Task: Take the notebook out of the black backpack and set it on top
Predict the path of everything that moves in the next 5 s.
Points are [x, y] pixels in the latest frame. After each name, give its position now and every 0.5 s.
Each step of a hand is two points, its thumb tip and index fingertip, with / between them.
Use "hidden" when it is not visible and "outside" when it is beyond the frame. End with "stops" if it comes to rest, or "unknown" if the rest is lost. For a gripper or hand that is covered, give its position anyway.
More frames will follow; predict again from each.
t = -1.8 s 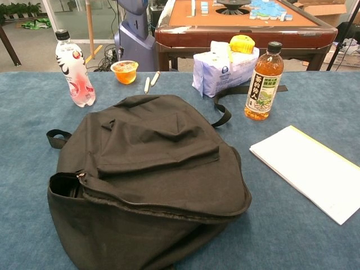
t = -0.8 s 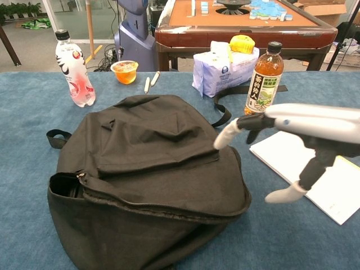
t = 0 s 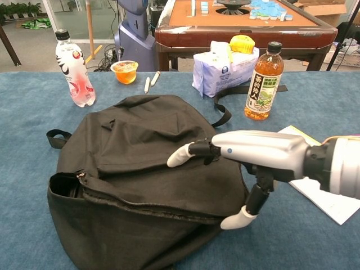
left robot hand: outside outside outside outside outside outside outside [21, 125]/[29, 111] [63, 164]/[78, 152] [91, 185]/[104, 171] [98, 188]/[113, 172]
right robot hand: [222, 226]/[168, 164] [209, 208]/[165, 148] [198, 195]/[159, 143] [180, 194]/[144, 150] [165, 174]/[146, 157] [158, 149]/[145, 135] [152, 129]/[142, 114] [147, 121]/[138, 106] [143, 115]/[135, 101] [141, 112]/[132, 97] [140, 111]/[131, 95]

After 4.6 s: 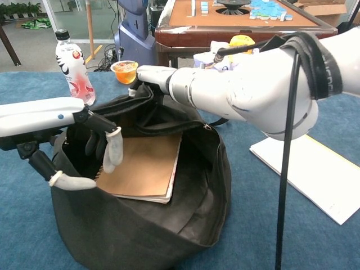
black backpack: [142, 179] [141, 179] [139, 178] [136, 176] stops
brown spiral notebook: [141, 164] [140, 163] [139, 161] [137, 159] [136, 159] [139, 160] [143, 161] stops
left robot hand: [95, 184]/[109, 171] [99, 189]/[114, 172] [97, 191]/[112, 171] [86, 186]/[100, 166] [81, 182]/[92, 162] [87, 194]/[95, 172] [98, 191]/[114, 168] [98, 181]/[130, 155] [94, 186]/[136, 159] [90, 186]/[131, 159] [94, 186]/[136, 158]
right robot hand: [141, 112]/[132, 97] [139, 110]/[130, 95] [139, 111]/[131, 94] [139, 114]/[133, 95] [138, 117]/[134, 97] [140, 118]/[134, 97] [141, 119]/[134, 97] [141, 120]/[135, 99] [144, 117]/[138, 95] [146, 115]/[140, 93] [148, 113]/[142, 91]

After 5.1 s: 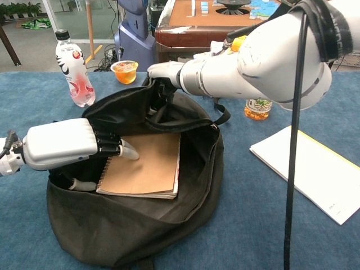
black backpack: [137, 175] [137, 175] [138, 175] [140, 175] [142, 175] [142, 174] [142, 174] [142, 174] [141, 169] stops
brown spiral notebook: [143, 160] [149, 159] [151, 159] [155, 159] [158, 154] [155, 151] [148, 149] [129, 141] [98, 121] [66, 62] [20, 42]
left robot hand: [96, 186]/[138, 158] [109, 188]/[147, 155] [114, 191]/[152, 158] [123, 193]/[158, 162] [129, 177]/[143, 167] [138, 165]/[143, 162] [133, 162]/[137, 158] [103, 139]/[112, 138] [56, 90]/[65, 73] [0, 8]/[6, 0] outside
right robot hand: [148, 113]/[143, 91] [151, 114]/[146, 92] [153, 115]/[148, 93] [155, 115]/[149, 94] [157, 113]/[151, 92] [159, 109]/[154, 90] [159, 109]/[153, 90] [161, 110]/[155, 91] [163, 110]/[155, 92] [163, 111]/[155, 93] [160, 116]/[152, 100]

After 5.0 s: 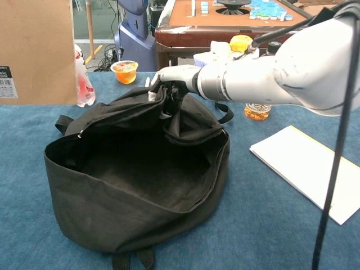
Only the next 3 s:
brown spiral notebook: [20, 42] [21, 43] [47, 55] [77, 98] [97, 156] [101, 168] [101, 168]
left robot hand: outside outside [15, 12]/[20, 6] [59, 65]/[66, 55] [67, 107]/[88, 61] outside outside
right robot hand: [160, 116]/[152, 100] [163, 133]/[148, 88] [200, 118]/[158, 61] [261, 90]/[214, 28] [300, 83]/[255, 23] [328, 99]/[285, 50] [355, 129]/[333, 86]

